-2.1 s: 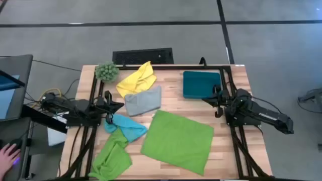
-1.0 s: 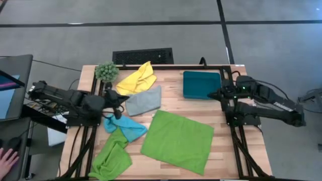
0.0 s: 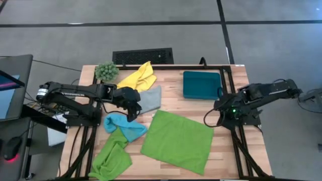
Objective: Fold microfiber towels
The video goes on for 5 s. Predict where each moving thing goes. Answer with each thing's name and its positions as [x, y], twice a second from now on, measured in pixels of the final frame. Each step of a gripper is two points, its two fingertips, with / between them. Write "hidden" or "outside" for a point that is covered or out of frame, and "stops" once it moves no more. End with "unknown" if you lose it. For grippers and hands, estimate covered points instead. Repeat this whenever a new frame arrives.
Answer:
robot's left gripper: [142, 108]/[142, 110] [145, 113]/[147, 116] [153, 106]/[154, 110] [157, 109]/[157, 113] [158, 108]/[159, 113] [159, 110]/[159, 114] [158, 112]/[159, 112] stops
robot's right gripper: [217, 126]/[217, 125] [215, 129]/[218, 126] [214, 128]/[216, 126] [213, 128]/[215, 125] [212, 128]/[214, 125] [212, 127]/[214, 125] [212, 127]/[214, 125] [213, 128]/[215, 126] [210, 131]/[215, 127] stops

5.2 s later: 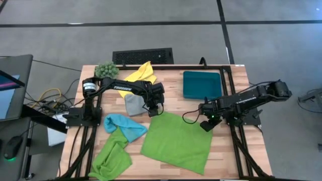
green microfiber towel with white tag: [178, 141] [178, 141] [178, 140] [179, 138] [179, 135] [180, 134] [180, 135] [180, 140] [179, 142] [179, 144] [179, 146]
robot's left gripper: [157, 113]/[157, 113] [157, 112]/[157, 112] [157, 112]/[157, 112] [157, 108]/[157, 108] [158, 108]/[158, 108] [156, 111]/[156, 111] [155, 118]/[155, 118] [152, 127]/[152, 127] [150, 134]/[150, 134] [149, 141]/[149, 141] [148, 146]/[148, 146]
robot's right gripper: [208, 131]/[212, 127] [209, 130]/[212, 129] [210, 129]/[211, 129] [211, 122]/[211, 122] [210, 118]/[210, 118] [211, 119]/[211, 119] [209, 123]/[209, 122] [213, 129]/[213, 129] [214, 136]/[214, 136] [214, 147]/[214, 147] [212, 155]/[212, 155]

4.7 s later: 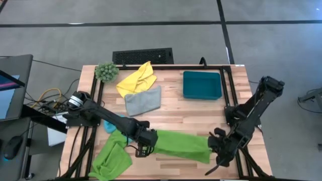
robot's left gripper: [148, 144]/[148, 144] [147, 147]/[147, 147] [148, 149]/[148, 149] [148, 149]/[148, 149] [146, 146]/[146, 151] [143, 143]/[144, 149] [139, 138]/[141, 144] [137, 140]/[140, 145] [134, 143]/[138, 148] [131, 146]/[136, 150] [131, 146]/[135, 150]
robot's right gripper: [212, 152]/[212, 152] [211, 156]/[211, 156] [210, 159]/[210, 158] [212, 161]/[211, 159] [213, 164]/[212, 158] [210, 161]/[210, 154] [187, 136]/[186, 130] [171, 130]/[170, 124] [159, 131]/[157, 127] [155, 133]/[153, 129] [154, 133]/[152, 129]

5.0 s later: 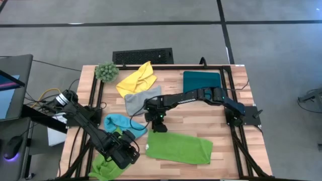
robot's left gripper: [131, 146]/[135, 150] [131, 146]/[135, 150] [131, 146]/[135, 150] [131, 146]/[135, 150] [131, 146]/[135, 150] [132, 146]/[137, 149] [136, 152]/[139, 152] [139, 149]/[142, 149] [140, 145]/[144, 147] [143, 144]/[147, 146] [145, 143]/[148, 145]

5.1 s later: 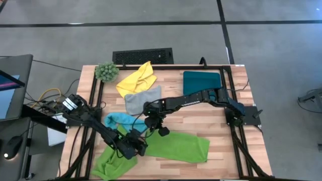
green microfiber towel with white tag: [176, 146] [176, 146] [176, 146] [177, 146] [179, 146] [182, 146] [184, 145] [187, 145] [191, 145] [195, 145] [197, 145]
robot's left gripper: [145, 143]/[148, 145] [147, 148]/[147, 148] [146, 150]/[146, 150] [148, 151]/[148, 151] [154, 151]/[154, 151] [157, 150]/[157, 150] [161, 147]/[161, 147] [163, 145]/[163, 145] [170, 142]/[170, 142] [183, 149]/[183, 149] [186, 145]/[186, 145]
robot's right gripper: [151, 132]/[151, 132] [151, 132]/[151, 132] [151, 132]/[151, 132] [152, 132]/[152, 132] [159, 132]/[159, 132] [163, 131]/[163, 131] [170, 132]/[170, 132] [175, 131]/[175, 131] [183, 129]/[183, 129] [194, 134]/[194, 134] [201, 134]/[200, 134]

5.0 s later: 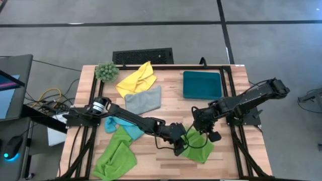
robot's left gripper: [186, 145]/[186, 145] [193, 150]/[193, 150] [193, 152]/[193, 152] [194, 154]/[194, 154] [194, 153]/[194, 153] [195, 153]/[195, 153] [194, 156]/[194, 156] [195, 157]/[195, 157] [196, 159]/[197, 163] [197, 159]/[197, 165] [190, 150]/[191, 156]
robot's right gripper: [201, 134]/[200, 134] [205, 139]/[205, 138] [205, 141]/[205, 141] [206, 140]/[206, 140] [211, 148]/[211, 148] [211, 148]/[211, 148] [212, 149]/[211, 148] [214, 151]/[213, 150] [215, 155]/[211, 151] [216, 156]/[211, 151] [205, 154]/[202, 150]

